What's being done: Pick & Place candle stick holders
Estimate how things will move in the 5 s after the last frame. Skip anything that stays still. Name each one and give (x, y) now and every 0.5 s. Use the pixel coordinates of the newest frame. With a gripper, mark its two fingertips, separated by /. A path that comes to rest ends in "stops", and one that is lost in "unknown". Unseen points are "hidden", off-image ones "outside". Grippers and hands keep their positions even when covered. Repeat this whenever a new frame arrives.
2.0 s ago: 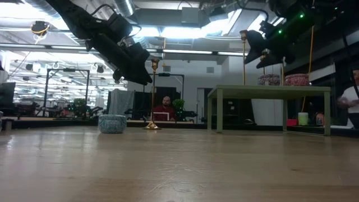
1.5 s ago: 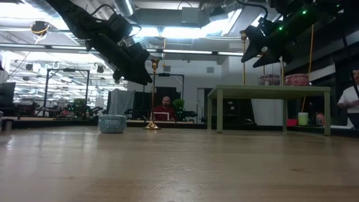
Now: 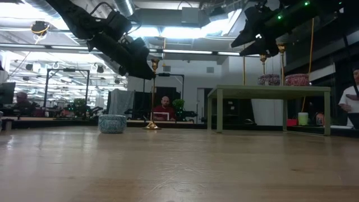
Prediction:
tall gold candlestick holder: (153, 95) (153, 95) (163, 77) (172, 59) (178, 51) (183, 45) (187, 40) (188, 35) (187, 38) (193, 33) (190, 36)
robot's left gripper: (151, 79)/(155, 77) (157, 83)/(161, 82) (160, 80)/(160, 80) (173, 47)/(173, 47) (184, 27)/(185, 27) (190, 22)/(190, 22) (188, 25)/(188, 25) (188, 22)/(188, 21) (186, 24)/(187, 24) (191, 17)/(191, 16) (190, 21)/(190, 20)
robot's right gripper: (231, 47)/(239, 55) (231, 47)/(239, 55) (231, 46)/(239, 54) (222, 35)/(230, 44) (198, 23)/(203, 30) (181, 25)/(186, 31) (185, 31)/(185, 31) (185, 32)/(185, 33) (184, 31)/(188, 35) (184, 30)/(188, 34) (185, 32)/(186, 32)

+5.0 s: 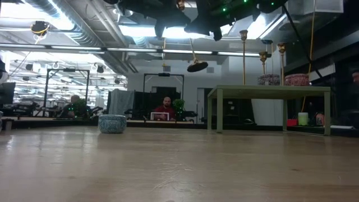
tall gold candlestick holder: (190, 36) (197, 31) (214, 42) (221, 53) (221, 58) stops
robot's left gripper: (190, 21)/(190, 20) (186, 23)/(188, 19) (179, 32)/(181, 28) (174, 38)/(177, 33) (173, 39)/(176, 35) (173, 39)/(176, 35) (173, 39)/(176, 35) (174, 40)/(177, 35) (163, 57)/(165, 53) (131, 71)/(129, 65) (114, 96)/(105, 88)
robot's right gripper: (185, 32)/(186, 32) (192, 26)/(192, 26) (213, 32)/(213, 32) (218, 50)/(219, 51) (220, 55)/(220, 55) (218, 57)/(220, 58) (216, 58)/(221, 60) (214, 62)/(222, 64) (224, 66)/(232, 67) (222, 63)/(228, 65) (221, 60)/(227, 63)

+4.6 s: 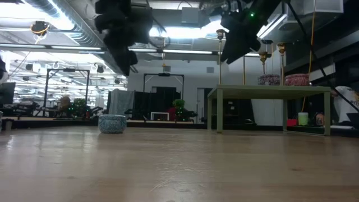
light blue patterned candle tin: (112, 124) (112, 124) (112, 124) (114, 124) (131, 107) (153, 90) (179, 83) (205, 76) (227, 72) (228, 78) (229, 80)
robot's left gripper: (126, 75)/(122, 68) (114, 101)/(104, 94) (117, 115)/(106, 111) (119, 120)/(109, 120) (133, 111)/(125, 112) (156, 77)/(154, 79) (198, 59)/(200, 58) (221, 66)/(226, 64) (222, 69)/(229, 67) (225, 74)/(232, 72) (224, 73)/(232, 71)
robot's right gripper: (222, 62)/(227, 64) (221, 60)/(227, 63) (221, 60)/(227, 63) (220, 60)/(227, 63) (220, 57)/(226, 61) (231, 32)/(233, 37) (240, 18)/(242, 25) (244, 18)/(245, 24) (242, 21)/(244, 28) stops

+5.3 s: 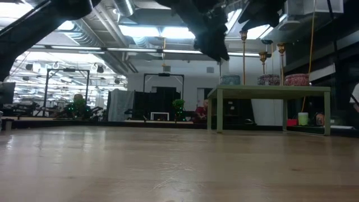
light blue patterned candle tin: (230, 80) (230, 80) (230, 80) (230, 80) (230, 80) (234, 80) (246, 80) stops
robot's left gripper: (219, 60)/(227, 59) (185, 45)/(192, 43) (173, 61)/(182, 58) (176, 60)/(185, 56) (159, 63)/(169, 58) (152, 59)/(162, 56) (145, 65)/(154, 63) (132, 70)/(137, 62) (82, 55)/(52, 39) (33, 64)/outside (10, 98)/outside
robot's right gripper: (239, 23)/(243, 31) (233, 36)/(237, 41) (227, 55)/(232, 58) (220, 60)/(225, 64) (219, 66)/(221, 69) (219, 77)/(221, 79) (234, 80)/(235, 81) (227, 43)/(229, 47) outside/(210, 9) outside outside

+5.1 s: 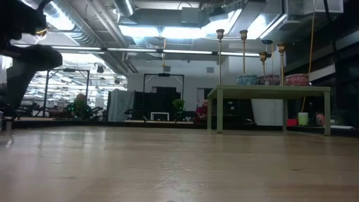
dark blue patterned candle tin: (1, 122) (4, 124) (6, 127) (4, 127) (61, 98) (133, 71) (190, 60) (212, 63) (218, 74) (223, 79) (222, 80)
robot's left gripper: (11, 106)/outside outside (17, 117)/outside (8, 127)/outside (49, 107)/(5, 101) (141, 68)/(135, 59) (195, 61)/(196, 55) (211, 66)/(217, 62) (216, 72)/(224, 69) (220, 78)/(229, 75) (216, 61)/(225, 58)
robot's right gripper: outside outside outside outside outside outside outside outside/(285, 9) outside outside/(285, 5) outside/(285, 6)

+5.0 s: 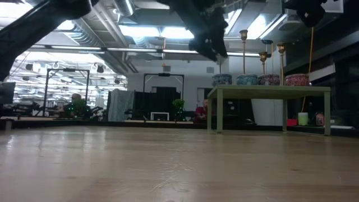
robot's left gripper: (216, 61)/(225, 58) (193, 19)/(203, 16) (178, 47)/(187, 46) (161, 36)/(170, 31) (136, 29)/(144, 21) (103, 33)/(105, 19) (80, 32)/(76, 16) (99, 37)/(92, 18) (100, 48)/(89, 33) (99, 55)/(87, 44) (99, 56)/(87, 44)
robot's right gripper: outside/(285, 6) outside/(289, 6) outside/(292, 16) (313, 7)/(296, 24) (310, 11)/(293, 23) stops

